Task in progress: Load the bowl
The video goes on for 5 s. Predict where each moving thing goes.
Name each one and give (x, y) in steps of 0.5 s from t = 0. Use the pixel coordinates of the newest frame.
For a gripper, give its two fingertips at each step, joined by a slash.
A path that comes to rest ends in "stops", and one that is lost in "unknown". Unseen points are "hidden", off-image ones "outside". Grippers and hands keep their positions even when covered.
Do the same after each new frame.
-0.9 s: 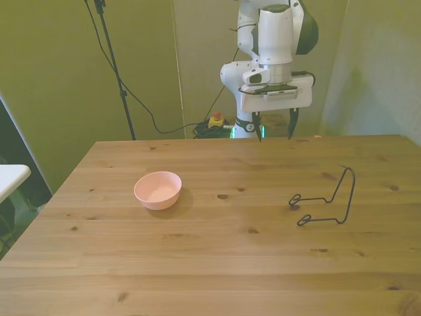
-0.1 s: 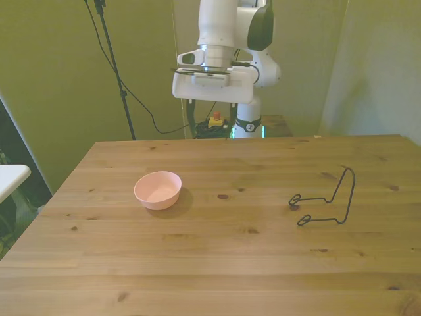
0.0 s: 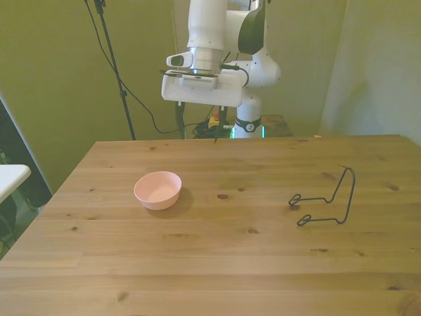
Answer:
pink bowl: (158, 190) (158, 190) (158, 190) (158, 190) (158, 190) (160, 189) (172, 184) (217, 163) (255, 168) (293, 172) (305, 175)
gripper: (187, 135)/(216, 139) (167, 166)/(196, 171) (169, 186)/(197, 192) (169, 188)/(195, 195) (175, 190)/(187, 193) (179, 192)/(181, 193) (193, 183)/(193, 183) (241, 156)/(241, 156) (268, 162)/(268, 162) (312, 161)/(312, 161) (329, 161)/(329, 161)

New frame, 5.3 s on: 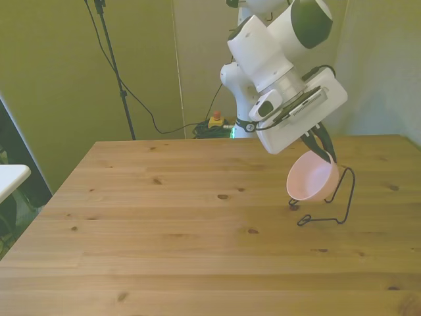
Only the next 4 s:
pink bowl: (312, 176) (326, 184) (330, 189) (331, 191) (328, 194) stops
gripper: (330, 160)/(330, 160) (339, 165)/(339, 165) (341, 168)/(341, 168) (341, 171)/(341, 171) (337, 173)/(337, 173) (334, 173)/(335, 173) (331, 174)/(340, 163) (312, 152)/(323, 142) (268, 141)/(299, 129)

